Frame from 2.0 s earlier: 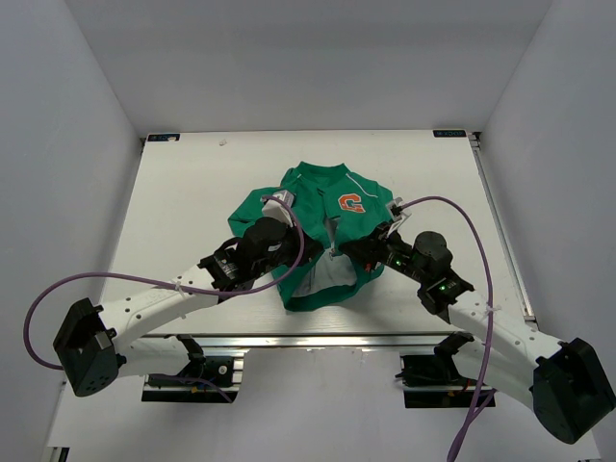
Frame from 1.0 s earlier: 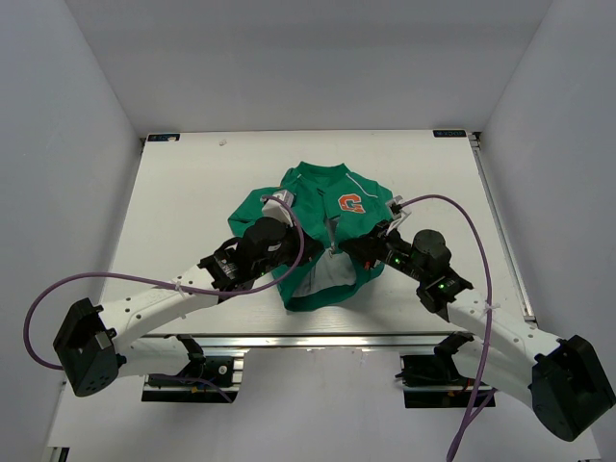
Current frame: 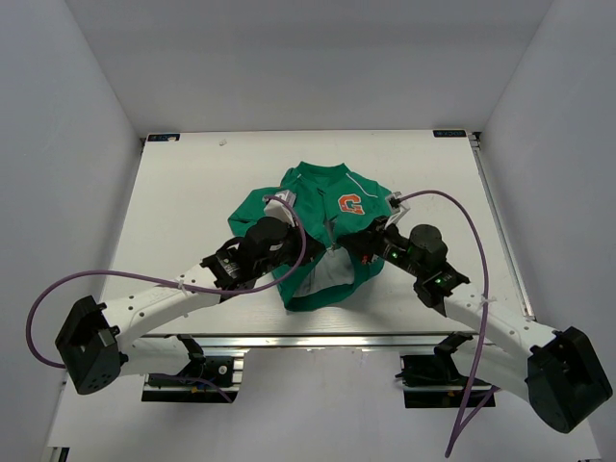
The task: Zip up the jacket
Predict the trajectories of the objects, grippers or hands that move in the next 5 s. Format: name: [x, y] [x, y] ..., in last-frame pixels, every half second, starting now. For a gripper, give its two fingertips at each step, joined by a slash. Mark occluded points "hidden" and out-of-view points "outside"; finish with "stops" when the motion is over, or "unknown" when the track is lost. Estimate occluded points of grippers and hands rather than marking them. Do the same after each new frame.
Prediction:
robot's left gripper: [323, 246]/[323, 246] [323, 249]/[323, 249] [324, 254]/[324, 254] [325, 261]/[325, 261] [322, 263]/[326, 265] [321, 263]/[334, 266] [318, 266]/[334, 269] [318, 265]/[336, 269] [314, 271]/[333, 272] [320, 268]/[332, 269] [325, 270]/[332, 270]
robot's right gripper: [338, 238]/[338, 238] [337, 241]/[337, 241] [337, 243]/[337, 243] [334, 244]/[334, 244] [335, 251]/[335, 251] [334, 259]/[334, 259] stops

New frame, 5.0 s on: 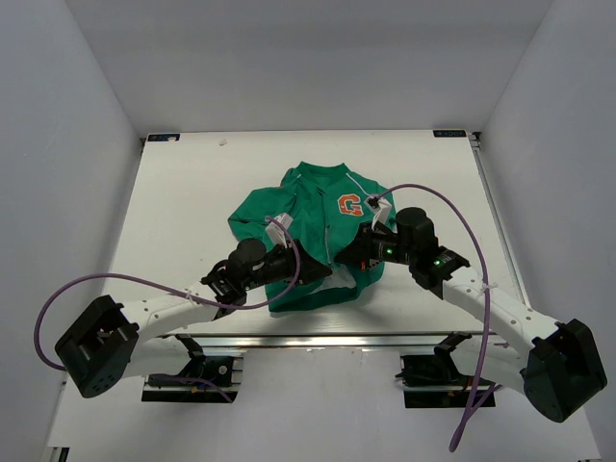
robot's right gripper: [334, 257]/[334, 257] [334, 257]/[334, 257] [334, 257]/[334, 257] [332, 256]/[332, 256] [332, 256]/[332, 256] [328, 265]/[340, 265] [331, 271]/[341, 270] [331, 267]/[334, 267] [329, 266]/[335, 265] [333, 266]/[333, 266] [338, 265]/[338, 265]

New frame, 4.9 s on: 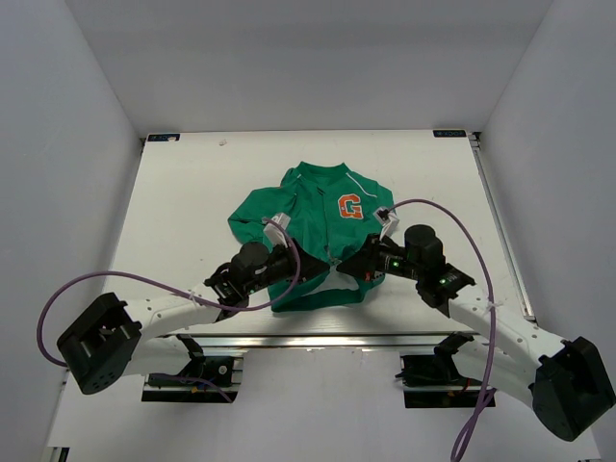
robot's left gripper: [329, 265]/[329, 265] [329, 270]/[329, 270] [329, 273]/[329, 273] [330, 274]/[330, 274] [332, 272]/[332, 272] [329, 265]/[329, 265] [295, 271]/[321, 279] [307, 247]/[329, 270] [317, 247]/[338, 275] [326, 246]/[342, 267] [338, 257]/[338, 257]
robot's right gripper: [337, 266]/[337, 266] [338, 267]/[338, 267] [335, 270]/[335, 270] [335, 269]/[335, 269] [340, 264]/[340, 264] [342, 254]/[342, 254] [340, 265]/[340, 265] [342, 278]/[342, 278] [345, 265]/[345, 265] [344, 261]/[344, 261] [343, 255]/[343, 255]

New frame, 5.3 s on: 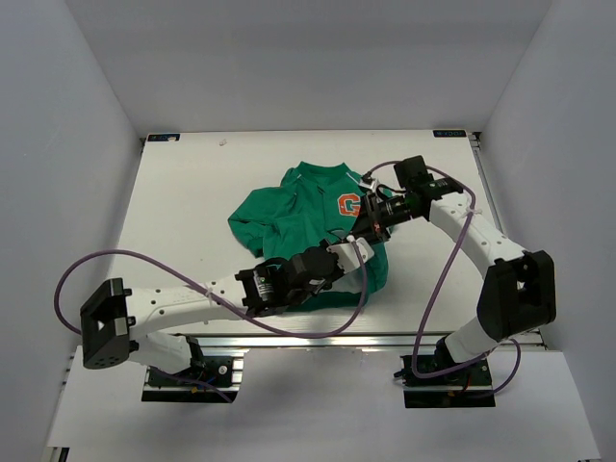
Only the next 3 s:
green jacket with orange G: [317, 236] [317, 237] [316, 241] [315, 244] [315, 250] [315, 255] [315, 255]
robot's left gripper: [339, 254]/[339, 254] [336, 263]/[336, 263] [326, 280]/[326, 280] [324, 303]/[324, 303] [317, 319]/[330, 333] [294, 294]/[325, 309] [193, 240]/[217, 220]
robot's right gripper: [342, 245]/[342, 245] [345, 237]/[345, 237] [324, 199]/[324, 199] [319, 176]/[319, 176] [318, 176]/[324, 178] [333, 145]/[354, 148] [418, 183]/[448, 196]

